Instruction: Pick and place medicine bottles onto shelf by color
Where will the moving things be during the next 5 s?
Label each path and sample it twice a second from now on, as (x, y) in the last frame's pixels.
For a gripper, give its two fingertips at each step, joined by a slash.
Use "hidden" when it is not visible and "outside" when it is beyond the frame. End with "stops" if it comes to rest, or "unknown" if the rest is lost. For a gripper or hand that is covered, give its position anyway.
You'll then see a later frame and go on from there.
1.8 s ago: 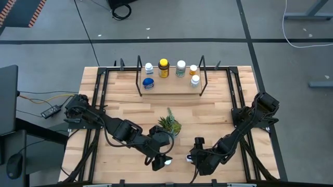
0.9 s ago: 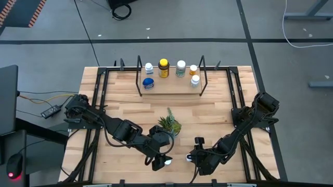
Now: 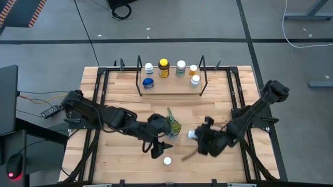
white bottle with blue label: (193, 135) (185, 108) (181, 87) (180, 83) stops
robot's left gripper: (170, 132)/(173, 146) (167, 106)/(171, 119) (160, 81)/(165, 93) (157, 68)/(163, 79) (156, 65)/(162, 76) (156, 64)/(162, 75) (156, 64)/(162, 76) (156, 65)/(162, 76) (158, 73)/(163, 85) (161, 105)/(162, 119) (165, 144)/(163, 159)
robot's right gripper: (192, 138)/(194, 131) (184, 109)/(187, 104) (180, 89)/(183, 83) (177, 84)/(180, 79) (179, 85)/(182, 80) (179, 85)/(182, 80) (178, 83)/(183, 78) (180, 82)/(185, 76) (182, 91)/(186, 85) (191, 124)/(193, 116) (200, 144)/(202, 135)

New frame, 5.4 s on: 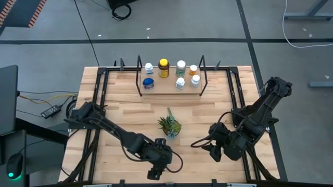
robot's left gripper: (166, 156)/(164, 171) (168, 156)/(167, 169) (169, 154)/(168, 167) (169, 154)/(168, 167) (169, 154)/(168, 167) (169, 156)/(168, 165) (170, 159)/(169, 167) (172, 138)/(171, 146) (172, 98)/(171, 106) (168, 88)/(169, 94) (166, 84)/(166, 89)

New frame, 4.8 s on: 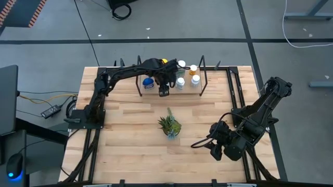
robot's left gripper: (166, 84)/(166, 90) (166, 84)/(167, 90) (166, 82)/(167, 88) (166, 81)/(167, 86) (165, 79)/(167, 87) (164, 79)/(166, 87) (163, 75)/(165, 84) (159, 79)/(162, 88) (158, 94)/(159, 95) (140, 99)/(140, 99) (135, 99)/(135, 99)
robot's right gripper: (204, 146)/(207, 137) (204, 145)/(207, 137) (204, 145)/(207, 137) (204, 145)/(207, 137) (204, 145)/(207, 137) (204, 145)/(207, 137) (203, 144)/(207, 136) (197, 132)/(200, 125) (203, 116)/(203, 116) (207, 108)/(207, 108) (210, 105)/(210, 105)

